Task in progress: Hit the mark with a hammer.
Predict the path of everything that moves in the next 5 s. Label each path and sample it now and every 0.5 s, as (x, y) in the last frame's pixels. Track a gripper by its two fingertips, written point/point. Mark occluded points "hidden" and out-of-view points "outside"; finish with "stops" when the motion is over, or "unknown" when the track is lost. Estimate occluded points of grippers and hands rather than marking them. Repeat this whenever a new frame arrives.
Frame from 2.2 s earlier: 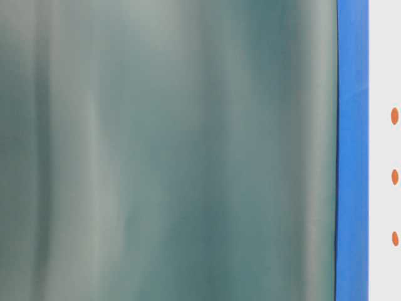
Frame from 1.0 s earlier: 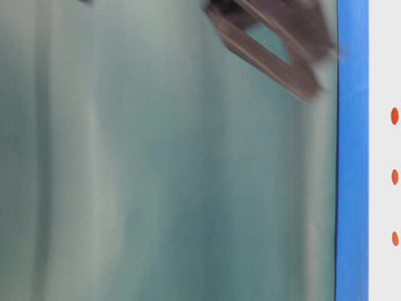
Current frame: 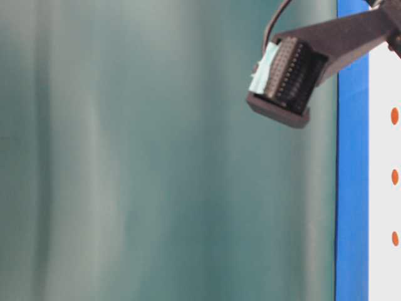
wooden mallet: hidden hidden hidden (309, 223) (283, 199) (266, 192) (231, 195) (209, 197) (201, 198) (199, 199) (197, 200)
robot's left gripper: outside outside outside outside outside outside outside outside outside outside (164, 281)/(121, 291)
robot's right gripper: outside outside outside (303, 187)/(304, 186) (269, 181)/(268, 178) (264, 179)/(260, 177) (212, 190)/(203, 190) (196, 193)/(185, 192) (195, 193)/(185, 192) stops

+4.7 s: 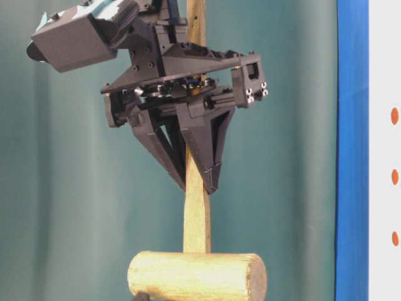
wooden mallet: (197, 199) (197, 201) (204, 202) (210, 203) (226, 205) (238, 206) (238, 206) (236, 205) (237, 201) (240, 181) (239, 159)
robot's left gripper: outside (168, 267)/(125, 272) (163, 267)/(138, 269) (164, 267)/(139, 269) (170, 268)/(155, 271) (166, 271)/(167, 278) (165, 271)/(166, 278) (162, 271)/(163, 279) (158, 272)/(159, 281) (148, 282)/outside outside
robot's right gripper: (193, 194)/(183, 193) (192, 194)/(182, 193) (194, 194)/(184, 192) (203, 194)/(194, 194) (226, 180)/(183, 178) (215, 173)/(194, 166) (259, 189)/(236, 176) (246, 184)/(244, 183) (245, 183)/(243, 181) (249, 161)/(247, 159) (239, 113)/(237, 112)

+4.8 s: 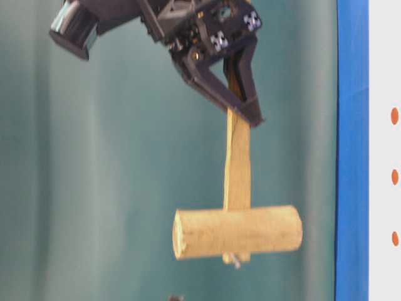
wooden mallet: (238, 160) (240, 158) (242, 156) (242, 170) (329, 167) (301, 151) (263, 127) (294, 108) (308, 101) (251, 84) (264, 62)
robot's right gripper: (242, 133)/(240, 132) (238, 107)/(238, 106) (244, 118)/(244, 116) (246, 147)/(245, 145) (327, 149)/(326, 146) (340, 143)/(338, 140) (261, 82)/(260, 80) (292, 78)/(291, 77) (327, 76)/(325, 75) (256, 29)/(256, 29) (269, 21)/(269, 21)

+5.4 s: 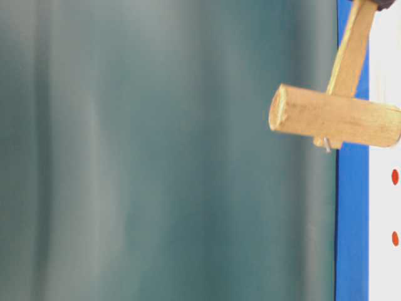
wooden mallet: (348, 56) (285, 67) (272, 97) (271, 156) (266, 194) (266, 201) (266, 202) (267, 203) (287, 213) (274, 217) (286, 223)
robot's left gripper: outside outside outside outside outside outside (206, 267)/(215, 279) (204, 268)/(205, 274) (216, 272)/(214, 277) (233, 290)/(206, 283) outside/(216, 294)
robot's right gripper: (382, 10)/(380, 10) (278, 23)/(277, 23) (276, 47)/(275, 47) (274, 140)/(273, 138) (266, 179)/(266, 176) (267, 179)/(266, 176) (267, 180)/(267, 177) (268, 179)/(268, 177) (273, 188)/(267, 170) (271, 190)/(250, 172) (279, 199)/(245, 184)

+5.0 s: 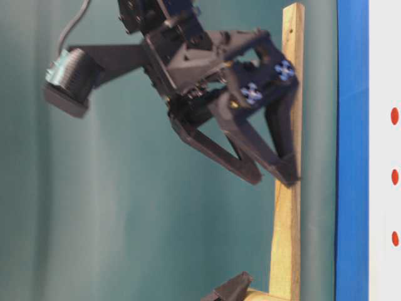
wooden mallet: (286, 223) (284, 223) (284, 222) (288, 214) (292, 184) (285, 165) (301, 169) (374, 181) (400, 241) hidden hidden
robot's left gripper: outside/(216, 294) outside/(216, 295) outside/(215, 294) outside outside outside outside outside outside stops
robot's right gripper: (277, 198)/(244, 183) (295, 204)/(279, 198) (296, 201)/(290, 199) (296, 198)/(289, 196) (284, 113)/(279, 113) (286, 110)/(283, 109) (303, 109)/(301, 107) (387, 103)/(379, 101) outside outside outside

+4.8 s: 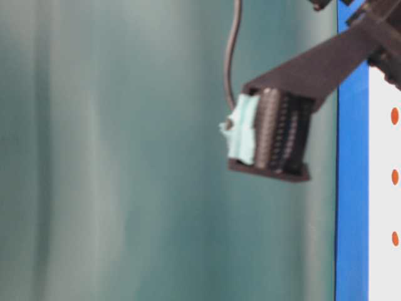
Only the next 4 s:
robot's right gripper: outside outside outside (337, 152)/(310, 138) (178, 43)/(185, 44) outside outside outside outside

